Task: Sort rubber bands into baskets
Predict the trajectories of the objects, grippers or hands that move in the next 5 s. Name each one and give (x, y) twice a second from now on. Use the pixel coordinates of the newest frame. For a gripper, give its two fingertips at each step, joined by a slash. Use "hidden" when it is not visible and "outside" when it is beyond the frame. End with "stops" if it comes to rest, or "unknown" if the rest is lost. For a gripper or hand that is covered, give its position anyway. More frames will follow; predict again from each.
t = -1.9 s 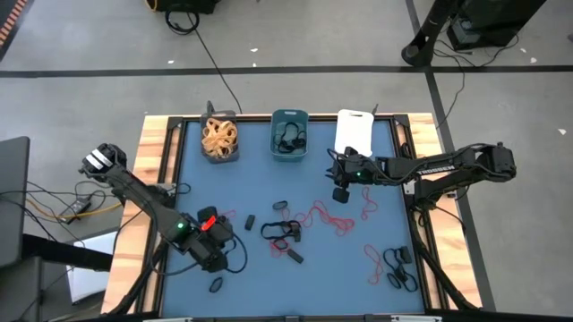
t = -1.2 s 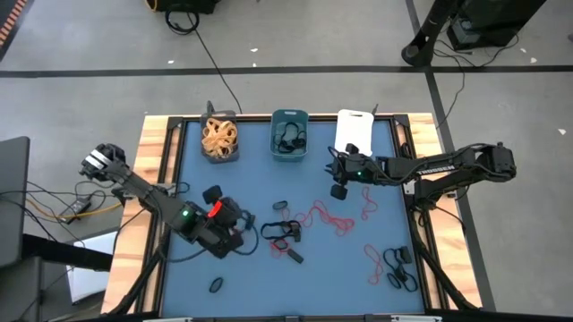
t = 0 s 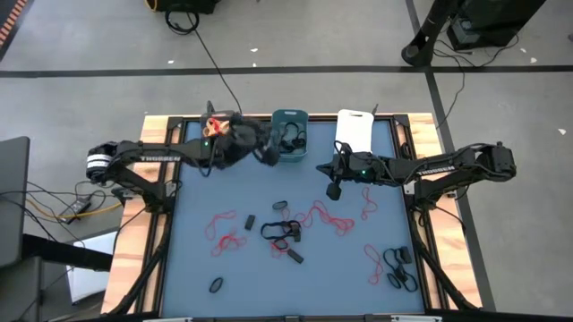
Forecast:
robot's left gripper: (271, 128)/(272, 128) (281, 113)/(281, 113) (281, 113)/(289, 119) (282, 127)/(289, 135) (269, 183)/(275, 193) (254, 209)/(260, 218) (245, 216)/(252, 224) (252, 221)/(252, 222) (262, 212)/(262, 212) (275, 185)/(275, 185) (291, 169)/(291, 169)

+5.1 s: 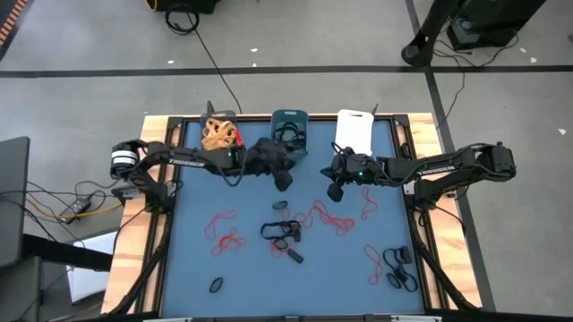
robot's left gripper: (292, 162)/(292, 162) (288, 136)/(288, 136) (284, 131)/(287, 133) (283, 128)/(291, 135) (276, 146)/(282, 155) (254, 211)/(257, 223) (222, 243)/(227, 254) (212, 264)/(218, 274) (215, 275)/(219, 288) (215, 277)/(216, 282) (218, 277)/(219, 281)
robot's right gripper: (321, 172)/(321, 172) (321, 172)/(321, 170) (321, 172)/(321, 170) (322, 172)/(323, 172) (323, 173)/(323, 172) (323, 179)/(323, 178) (325, 188)/(326, 186) stops

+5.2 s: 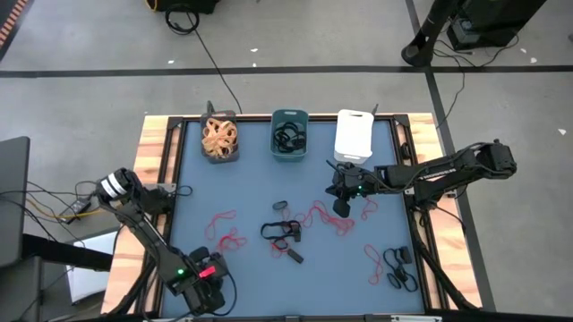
robot's left gripper: (218, 278)/(220, 285) (217, 279)/(217, 280) (235, 247)/(235, 247) (262, 216)/(262, 217) (281, 150)/(281, 150) (285, 128)/(286, 129) (280, 123)/(289, 132) (283, 140)/(290, 151) (280, 153)/(285, 165) (279, 183)/(280, 196) (278, 189)/(279, 203)
robot's right gripper: (326, 192)/(326, 191) (325, 192)/(326, 191) (322, 191)/(322, 190) (315, 191)/(316, 189) (312, 200)/(313, 198) (317, 193)/(318, 190) (301, 197)/(304, 189) (289, 208)/(291, 199) (283, 210)/(283, 200) (284, 204)/(284, 203) (281, 198)/(281, 197)

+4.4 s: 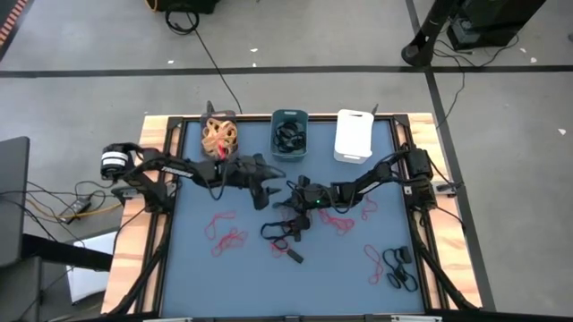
small black rubber band: (279, 205) (280, 201) (281, 197) (281, 194) (282, 191) hidden hidden hidden (292, 138) stops
large black rubber band: (279, 230) (279, 230) (279, 230) (279, 230) (279, 230) (279, 230) (279, 230) (279, 230) (280, 226) (287, 213) (296, 202)
robot's left gripper: (279, 178)/(281, 190) (277, 190)/(278, 203) (282, 194)/(282, 200) (281, 195)/(281, 196) (286, 172)/(286, 173) (281, 126)/(281, 126) (281, 125)/(287, 131) (284, 140)/(290, 146) (295, 166)/(298, 174) (291, 184)/(291, 192) (294, 192)/(294, 200)
robot's right gripper: (284, 205)/(284, 204) (282, 198)/(282, 197) (283, 196)/(283, 195) (283, 195)/(284, 194) (294, 195)/(298, 185) (293, 204)/(297, 192) (291, 224)/(290, 208) (292, 228)/(291, 218) (291, 223)/(291, 223) (294, 202)/(294, 202) (300, 195)/(300, 195)

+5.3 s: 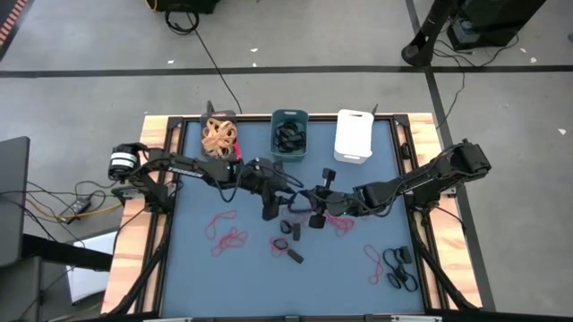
large black rubber band: (300, 202) (296, 200) (294, 193) (291, 178) (291, 152) (290, 141) stops
robot's left gripper: (295, 194)/(294, 203) (297, 192)/(297, 201) (297, 192)/(297, 195) (297, 171)/(297, 171) (288, 124)/(288, 124) (292, 122)/(293, 123) (291, 125)/(297, 131) (294, 164)/(297, 174) (283, 203)/(284, 214) (285, 211)/(285, 222) (284, 213)/(284, 224)
robot's right gripper: (301, 192)/(301, 192) (301, 190)/(301, 190) (299, 188)/(299, 188) (301, 197)/(303, 189) (302, 200)/(305, 187) (302, 201)/(305, 189) (303, 206)/(305, 194) (298, 223)/(299, 210) (294, 231)/(295, 218) (295, 233)/(296, 226) (291, 218)/(291, 217)

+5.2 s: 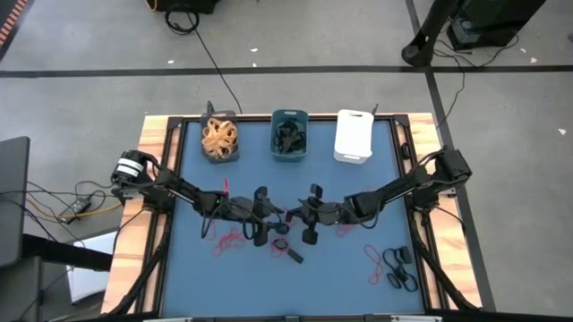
small black rubber band: (288, 216) (285, 213) (284, 182) (283, 151) (285, 148) (288, 144) stops
small black rubber band: (282, 229) (283, 230) (283, 231) (283, 231) (283, 231) (283, 231) (283, 232) (283, 233) (285, 231) (288, 220) (291, 206)
robot's left gripper: (284, 213)/(285, 225) (287, 211)/(288, 218) (287, 199)/(287, 200) (285, 147)/(285, 147) (279, 132)/(285, 137) (286, 145)/(293, 154) (285, 175)/(289, 186) (280, 182)/(283, 194) (270, 188)/(271, 201) (280, 198)/(280, 212) (287, 204)/(286, 218)
robot's right gripper: (290, 213)/(290, 212) (287, 214)/(287, 213) (296, 205)/(298, 198) (301, 201)/(305, 194) (293, 206)/(297, 199) (287, 220)/(289, 212) (285, 228)/(287, 220) (285, 232)/(286, 225) (288, 231)/(288, 229) (288, 211)/(288, 211) (294, 202)/(294, 202)

